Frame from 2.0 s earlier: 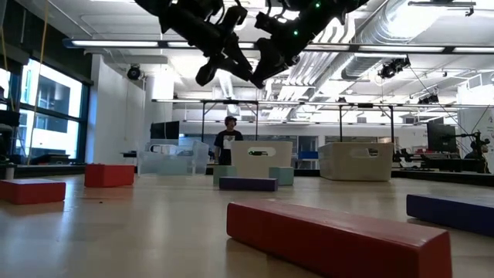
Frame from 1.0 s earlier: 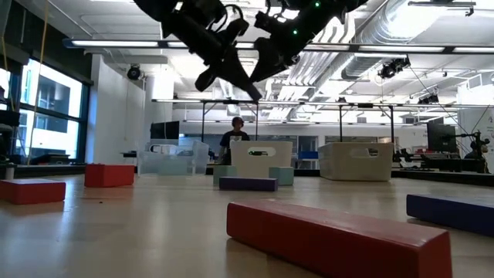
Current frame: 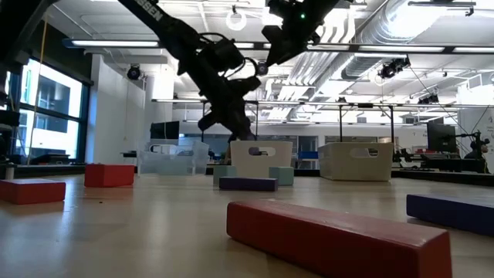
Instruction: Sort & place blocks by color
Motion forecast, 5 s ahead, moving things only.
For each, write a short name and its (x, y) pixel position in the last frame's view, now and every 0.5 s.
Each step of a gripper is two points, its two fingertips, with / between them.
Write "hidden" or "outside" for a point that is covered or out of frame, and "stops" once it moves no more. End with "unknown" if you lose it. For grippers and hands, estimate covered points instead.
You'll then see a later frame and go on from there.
purple rectangular block: (250, 139) (253, 144) (257, 146) stops
robot's left gripper: (249, 134)/(249, 134) (249, 143)/(249, 143) (248, 144)/(251, 142) (249, 131)/(255, 127) (232, 107)/(237, 104) (202, 71)/(205, 67) (174, 55)/(176, 50) (173, 55)/(174, 50) (172, 49)/(174, 43) stops
robot's right gripper: (267, 66)/(276, 64) (270, 69)/(280, 68) (270, 69)/(280, 68) (271, 71)/(281, 69) (267, 71)/(277, 72) (259, 63)/(271, 73) (257, 37)/(270, 56) (276, 5)/(293, 34) outside/(345, 28) (380, 37)/(418, 66) (421, 109)/(469, 129)

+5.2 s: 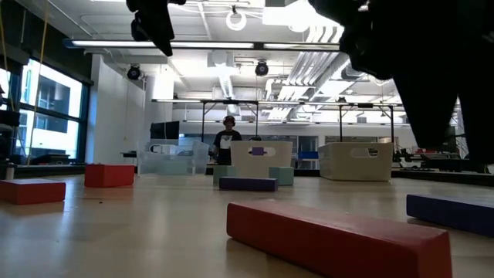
purple rectangular block: (460, 214) (462, 214) (463, 213) (459, 204) (372, 153) (296, 123) (258, 123) (256, 118) (264, 119) (268, 128) (269, 137)
robot's left gripper: (172, 48)/(173, 41) (172, 48)/(173, 41) (172, 48)/(173, 41) (172, 48)/(173, 41) (173, 48)/(175, 40) (185, 57)/(187, 50) (192, 67)/(195, 61) (189, 73)/(193, 68) (192, 72)/(196, 67) stops
robot's right gripper: (434, 141)/(484, 157) (483, 203)/outside outside outside (387, 139)/(403, 147) (278, 110)/(288, 118) (256, 127)/(263, 131) (259, 121)/(264, 123) (267, 123)/(271, 124) (269, 137)/(273, 139) (271, 142)/(276, 144)

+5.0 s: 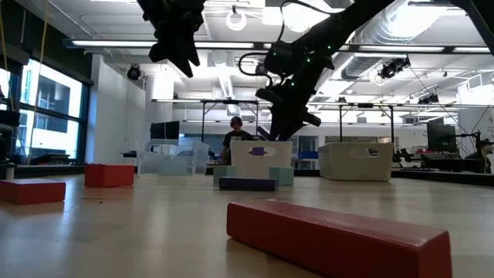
purple rectangular block: (269, 137) (262, 152) stops
robot's left gripper: (193, 71)/(197, 66) (192, 72)/(196, 68) (192, 72)/(196, 68) (188, 75)/(196, 68) (172, 76)/(178, 66) (144, 70)/(154, 61) (108, 58)/(121, 50) (65, 34)/(88, 24) outside/(21, 29) outside outside
robot's right gripper: (271, 142)/(276, 144) (269, 143)/(277, 146) (267, 138)/(276, 141) (266, 108)/(274, 112) (278, 71)/(285, 76) (289, 75)/(297, 80) (288, 73)/(296, 78) stops

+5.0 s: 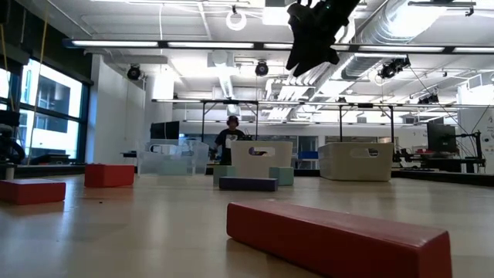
teal block: hidden hidden hidden hidden hidden hidden (15, 114) (64, 76) (123, 75) (160, 86) (172, 105)
robot's left gripper: outside outside outside outside outside outside outside (89, 74)/(89, 74) (147, 73)/(147, 73) (171, 87)/(171, 87) (178, 100)/(178, 100)

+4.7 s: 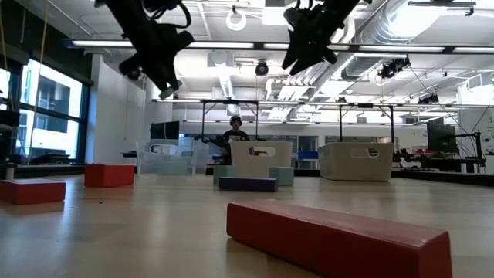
teal block: (170, 90) (173, 116) (173, 133) (173, 151) (177, 166) (180, 171) stops
purple rectangular block: (248, 184) (248, 184) (248, 184) (248, 184) (248, 184) (248, 184) (248, 184) (248, 184) (248, 184) (247, 177) (245, 165)
robot's left gripper: (176, 89)/(176, 89) (179, 114)/(179, 114) (182, 144)/(182, 144) (179, 154)/(181, 154) (178, 153)/(185, 152) (181, 133)/(187, 132) (174, 105)/(179, 104) (152, 96)/(156, 94) (142, 98)/(147, 96) stops
robot's right gripper: (283, 69)/(290, 75) (285, 71)/(291, 76) (285, 71)/(291, 76) (284, 71)/(291, 76) (278, 60)/(283, 68) (265, 47)/(271, 60) (243, 73)/(251, 87) (239, 117)/(247, 127) (242, 147)/(249, 153) (246, 177)/(253, 180) (251, 192)/(256, 192)

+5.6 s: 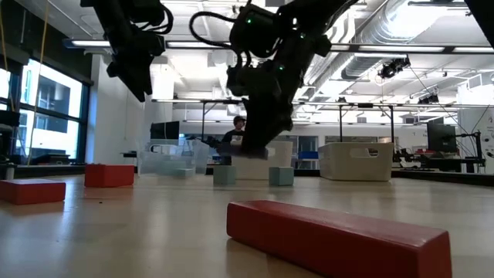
purple rectangular block: (242, 151) (241, 117) (249, 105) (259, 118) (262, 144) (264, 154) (262, 154) stops
robot's left gripper: (145, 98)/(149, 95) (145, 98)/(150, 95) (145, 98)/(151, 95) (144, 98)/(152, 94) (146, 97)/(154, 93) (151, 95)/(159, 90) (154, 92)/(163, 87) (139, 95)/(150, 89) (127, 92)/(142, 86) (121, 88)/(137, 81) (111, 114)/(128, 111)
robot's right gripper: (244, 152)/(247, 154) (240, 116)/(243, 118) (247, 102)/(250, 103) (255, 119)/(258, 120) (256, 146)/(260, 147) (261, 156)/(265, 157) (260, 157)/(266, 157) (256, 143)/(262, 143) (247, 102)/(253, 104) (253, 82)/(259, 85) (264, 86)/(269, 89)

